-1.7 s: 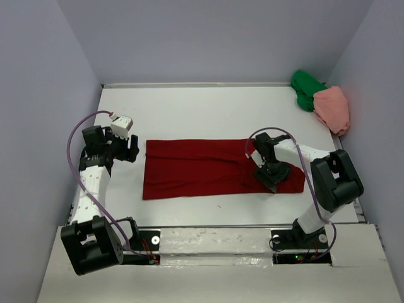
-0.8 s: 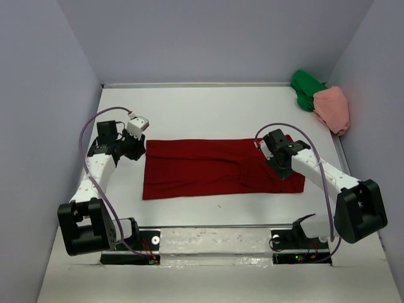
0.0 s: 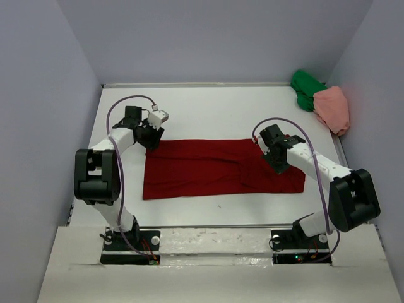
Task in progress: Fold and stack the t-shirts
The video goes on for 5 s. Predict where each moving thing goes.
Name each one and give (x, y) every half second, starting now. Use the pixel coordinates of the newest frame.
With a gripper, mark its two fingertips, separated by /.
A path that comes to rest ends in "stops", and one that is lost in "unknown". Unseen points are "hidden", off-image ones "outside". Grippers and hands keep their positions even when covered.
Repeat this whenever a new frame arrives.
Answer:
robot's left gripper: (153, 141)/(159, 146) (160, 141)/(160, 141) (161, 147)/(161, 147) (160, 151)/(160, 151) (154, 160)/(154, 160) (154, 162)/(154, 162) (156, 172)/(156, 172) (156, 163)/(156, 163) (161, 155)/(161, 155) (161, 159)/(161, 159) (161, 155)/(161, 155)

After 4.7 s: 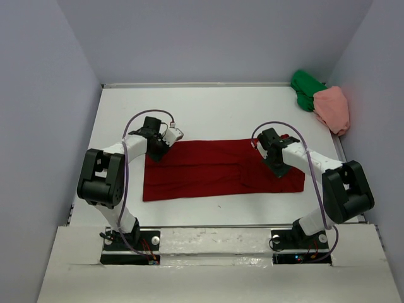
red t-shirt: (221, 168) (221, 167) (221, 165) (218, 161) (206, 151) (201, 144) stops
robot's left gripper: (161, 158)/(161, 158) (161, 154)/(161, 154) (161, 156)/(161, 156) (158, 162)/(158, 162) (156, 168)/(156, 168) (156, 167)/(156, 167) (157, 155)/(157, 155) (141, 153)/(141, 153) (128, 151)/(128, 151) (125, 151)/(125, 151) (124, 151)/(124, 151)
robot's right gripper: (284, 174)/(284, 174) (284, 177)/(284, 177) (281, 177)/(281, 177) (277, 157)/(277, 157) (258, 127)/(258, 127) (250, 108)/(250, 108) (264, 90)/(264, 90) (213, 148)/(213, 148) (206, 169)/(206, 169) (193, 182)/(193, 182) (192, 183)/(192, 183)

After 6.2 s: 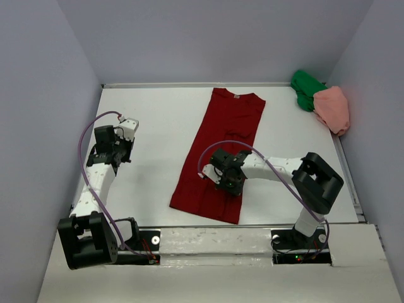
red t-shirt: (221, 158) (231, 157) (231, 157) (231, 157) (231, 157) (232, 154) (234, 150) (235, 147) stops
robot's left gripper: (128, 151)/(128, 151) (129, 151)/(129, 151) (130, 152)/(130, 152) (131, 153)/(131, 153) (131, 155)/(131, 155) (131, 156)/(131, 156) (132, 157)/(132, 157) (132, 159)/(132, 159) (132, 157)/(132, 157) (164, 136)/(164, 136) (207, 128)/(207, 128)
robot's right gripper: (235, 194)/(235, 194) (256, 195)/(256, 195) (249, 149)/(249, 149) (265, 120)/(265, 120) (259, 116)/(259, 116) (256, 125)/(256, 125) (254, 121)/(254, 121) (249, 111)/(249, 111) (248, 107)/(248, 107) (274, 118)/(274, 118) (283, 156)/(283, 156)

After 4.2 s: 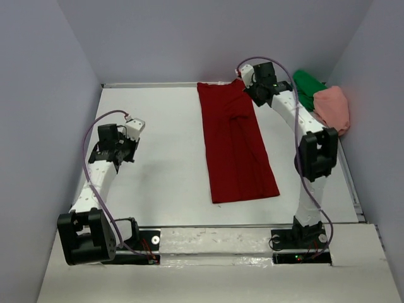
red t-shirt: (236, 145) (236, 145) (236, 145) (236, 145) (236, 144) (234, 143) (226, 142) (215, 140) stops
robot's left gripper: (135, 151)/(135, 151) (185, 125)/(185, 125) (214, 127)/(214, 127) (213, 127)/(213, 127) (212, 122)/(212, 122) (209, 121)/(209, 121) (204, 117)/(204, 117) (197, 114)/(197, 114) (194, 116)/(194, 116) (146, 130)/(146, 130) (139, 139)/(139, 139)
robot's right gripper: (259, 99)/(259, 99) (277, 154)/(277, 154) (282, 158)/(282, 158) (277, 162)/(277, 162) (274, 161)/(274, 161) (275, 158)/(275, 158) (275, 159)/(275, 159) (275, 160)/(275, 160) (261, 160)/(261, 160) (240, 177)/(240, 177) (236, 180)/(236, 180)

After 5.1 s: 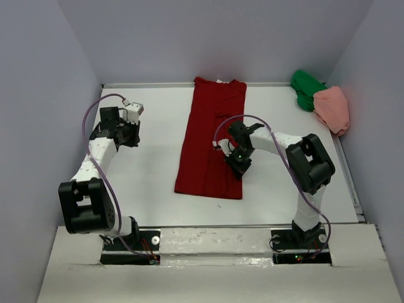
robot's left gripper: (139, 140)/(139, 140) (141, 146)/(141, 146) (142, 146)/(142, 146) (150, 147)/(150, 147) (171, 160)/(174, 166) (176, 180)/(178, 186) (189, 178)/(191, 184) (196, 180)/(198, 185) (195, 181)/(197, 186) (194, 181)/(197, 187) (190, 185)/(192, 188)
robot's right gripper: (236, 179)/(236, 179) (239, 178)/(239, 178) (250, 171)/(250, 171) (252, 168)/(252, 168) (263, 178)/(269, 170) (264, 186)/(270, 176) (255, 188)/(261, 181) (253, 188)/(259, 182) (254, 190)/(258, 187) stops

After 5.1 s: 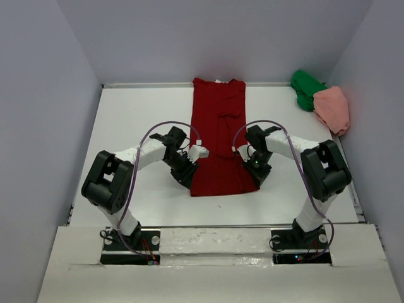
red t-shirt: (221, 139) (221, 139) (221, 139) (221, 139) (221, 139) (221, 139) (222, 139) (224, 140) (224, 135) (223, 128) (222, 124)
robot's left gripper: (188, 184)/(191, 188) (188, 187)/(191, 191) (190, 188)/(194, 193) (192, 189)/(194, 194) (192, 191)/(195, 195) (195, 194)/(195, 194) (196, 193)/(196, 193) (196, 192)/(196, 192) (199, 175)/(199, 175) (195, 159)/(195, 159) (193, 151)/(193, 151)
robot's right gripper: (257, 187)/(257, 187) (256, 185)/(256, 185) (257, 186)/(257, 186) (257, 186)/(257, 186) (257, 185)/(257, 185) (257, 185)/(257, 185) (260, 184)/(260, 184) (266, 185)/(266, 185) (265, 176)/(265, 176) (265, 161)/(265, 161) (264, 150)/(264, 150)

